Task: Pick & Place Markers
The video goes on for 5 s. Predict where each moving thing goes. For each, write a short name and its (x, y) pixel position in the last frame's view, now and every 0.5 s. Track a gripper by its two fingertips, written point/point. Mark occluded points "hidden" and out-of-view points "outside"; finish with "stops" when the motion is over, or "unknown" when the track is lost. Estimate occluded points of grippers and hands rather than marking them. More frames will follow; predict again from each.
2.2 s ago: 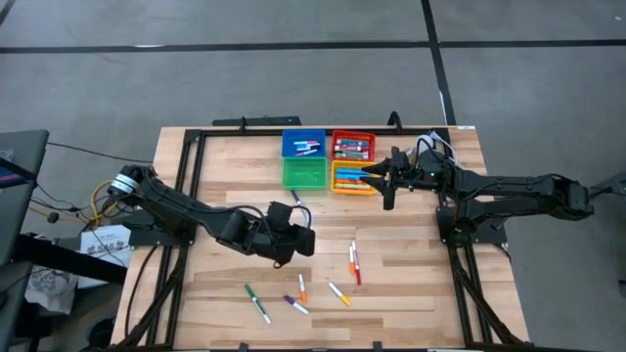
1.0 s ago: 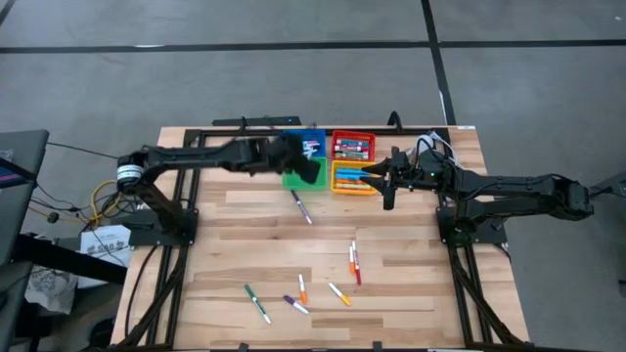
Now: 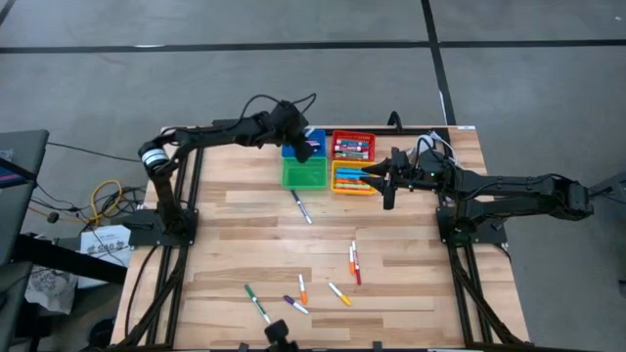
robot's left gripper: (306, 136)/(307, 138) (303, 137)/(305, 139) (301, 139)/(302, 141) (302, 147)/(303, 148) (302, 144)/(305, 149) (304, 126)/(308, 134) (302, 173)/(306, 180) (304, 219)/(310, 224) (311, 267)/(316, 270) (295, 304)/(300, 306) (274, 298)/(282, 301)

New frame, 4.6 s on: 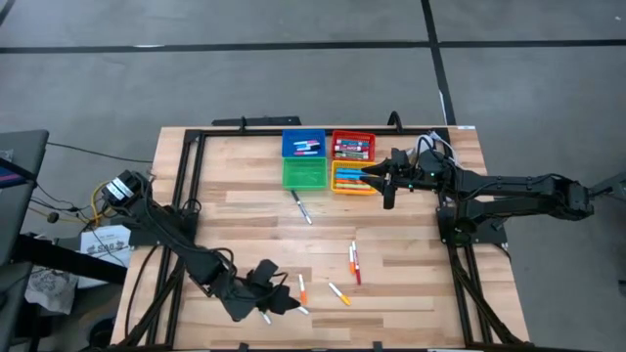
robot's left gripper: (294, 304)/(300, 306) (268, 295)/(276, 297) (236, 257)/(245, 261) (227, 240)/(235, 245) (227, 240)/(236, 245) (228, 239)/(236, 245) (229, 238)/(237, 243) stops
robot's right gripper: (359, 177)/(361, 170) (359, 184)/(359, 178) (364, 228)/(361, 221) (348, 263)/(347, 256) (334, 273)/(337, 267) (348, 269)/(352, 264) (348, 262)/(353, 258) (347, 262)/(351, 258) (347, 262)/(352, 258) (348, 262)/(352, 258) (352, 259)/(357, 254)

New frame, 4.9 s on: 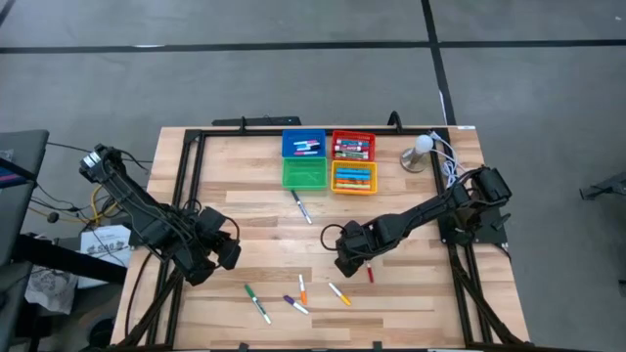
thin red marker: (366, 261) (370, 260) (374, 260) (377, 259) (380, 258) (383, 257) (386, 256) (389, 255) (393, 253) (397, 251) (400, 250)
robot's right gripper: (352, 259)/(357, 254) (352, 256)/(357, 252) (351, 255)/(356, 251) (353, 258)/(358, 254) (351, 258)/(356, 254) (351, 255)/(356, 251) (351, 254)/(357, 251) (351, 260)/(356, 257) (354, 256)/(359, 253) (354, 254)/(355, 254) (322, 246)/(324, 245)

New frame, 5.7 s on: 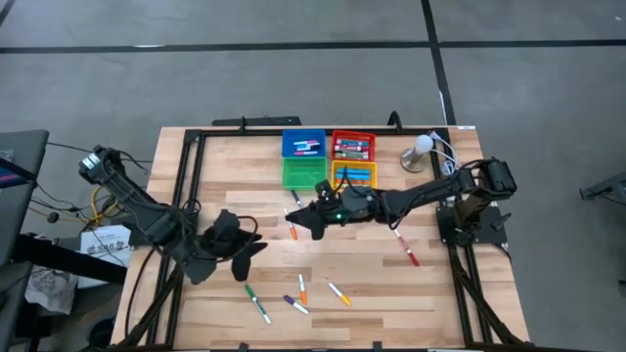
white marker with orange cap: (291, 224) (289, 220) (289, 214) (290, 215) (290, 216) (290, 216) (289, 215) (288, 214) (287, 210) (292, 189) (295, 162)
robot's left gripper: (263, 238)/(267, 245) (279, 222)/(284, 228) (290, 219)/(296, 224) (295, 214)/(299, 218) (296, 216)/(298, 217) (296, 217)/(298, 219) (296, 216)/(298, 218) (295, 216)/(297, 218) (294, 211)/(295, 213) (297, 190)/(299, 192) (296, 157)/(298, 159)
robot's right gripper: (286, 218)/(287, 217) (284, 213)/(284, 212) (285, 208)/(284, 207) (285, 210)/(285, 209) (285, 209)/(284, 208) (286, 213)/(286, 212) (290, 217)/(287, 212) (290, 204)/(288, 198) (304, 194)/(301, 188) (349, 191)/(347, 182) (372, 179)/(372, 171)

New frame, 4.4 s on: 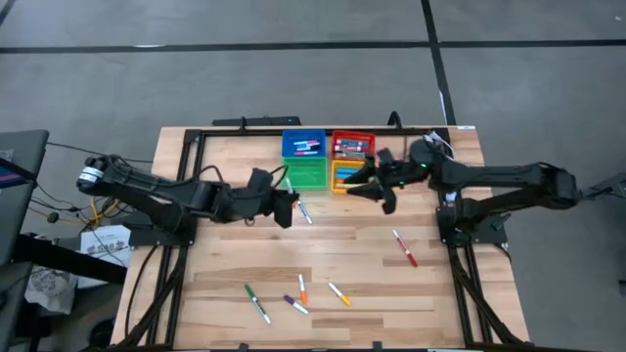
white marker with orange cap: (291, 193) (293, 165) (305, 143) stops
robot's left gripper: (297, 193)/(299, 195) (297, 163)/(299, 165) (306, 142)/(308, 144) (312, 135)/(314, 137) (307, 142)/(308, 144) (307, 144)/(308, 145) (304, 148)/(305, 150) (303, 148)/(306, 150) (303, 141)/(307, 144) (309, 141)/(311, 145) (304, 203)/(306, 208)
robot's right gripper: (345, 191)/(342, 183) (370, 179)/(370, 172) (374, 177)/(376, 170) stops

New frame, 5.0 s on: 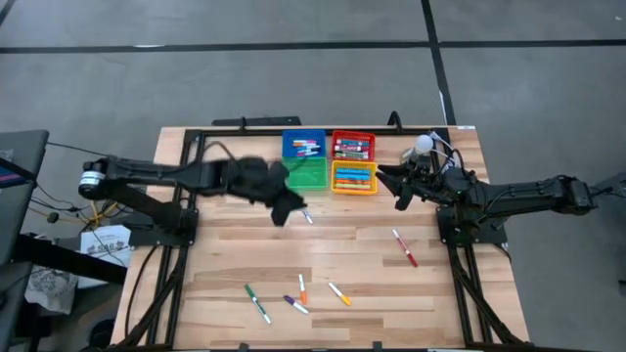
robot's left gripper: (305, 198)/(307, 204) (296, 237)/(300, 242) (283, 252)/(287, 255) (259, 267)/(264, 271) (239, 270)/(244, 274) (233, 275)/(238, 280) stops
robot's right gripper: (375, 172)/(377, 166) (374, 195)/(372, 188) (375, 231)/(370, 223) (354, 274)/(351, 265) (339, 310)/(338, 300) (337, 312)/(339, 300) (336, 309)/(341, 295) (338, 303)/(344, 289) (343, 299)/(349, 287) (349, 294)/(351, 290) (344, 293)/(345, 290)

